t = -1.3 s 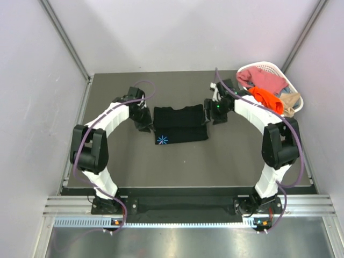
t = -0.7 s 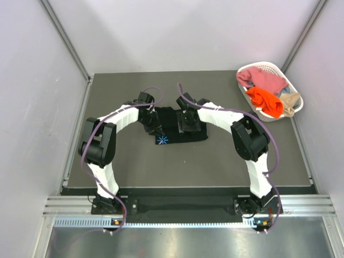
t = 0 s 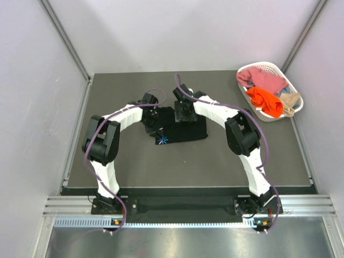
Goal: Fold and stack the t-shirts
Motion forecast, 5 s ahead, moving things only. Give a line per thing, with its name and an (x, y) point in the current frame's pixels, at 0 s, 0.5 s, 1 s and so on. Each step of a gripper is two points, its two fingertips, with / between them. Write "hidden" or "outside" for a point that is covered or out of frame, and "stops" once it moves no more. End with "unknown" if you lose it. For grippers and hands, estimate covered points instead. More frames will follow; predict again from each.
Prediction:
black t-shirt with blue star print: (181, 125) (180, 123) (180, 122) (180, 122) (180, 122) (180, 122) (180, 122) (180, 122) (164, 113) (142, 101) (124, 93)
robot's left gripper: (160, 137)/(163, 136) (160, 136)/(163, 134) (163, 112)/(166, 111) (163, 109)/(166, 107) (161, 105)/(164, 103) (149, 109)/(158, 107) (150, 111)/(159, 108) (158, 111)/(159, 111) (146, 102)/(146, 102) (119, 83)/(119, 83) (105, 78)/(105, 78)
robot's right gripper: (179, 122)/(188, 122) (182, 93)/(194, 94) (190, 101)/(195, 101) (202, 101)/(206, 102) (195, 94)/(199, 94) (200, 110)/(203, 110) (206, 100)/(210, 101) (209, 120)/(213, 121) (212, 140)/(215, 141) (213, 148)/(217, 148) (213, 153)/(216, 153)

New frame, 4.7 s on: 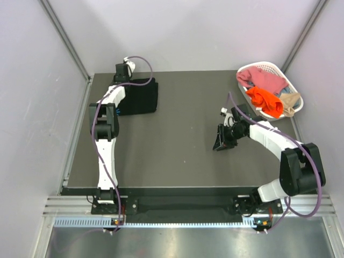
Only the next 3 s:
black t-shirt with blue star print: (134, 97) (119, 91) (116, 89) stops
robot's left gripper: (115, 83)/(115, 83) (100, 77)/(100, 77) (98, 75)/(98, 75) (90, 71)/(105, 73) (161, 82)/(179, 86) (152, 141)/(167, 142) (151, 155)/(160, 157)
robot's right gripper: (213, 149)/(217, 150) (212, 152)/(216, 153) (211, 148)/(214, 149) (211, 148)/(214, 149) (214, 137)/(217, 138) (221, 151)/(227, 153) (218, 153)/(229, 158)

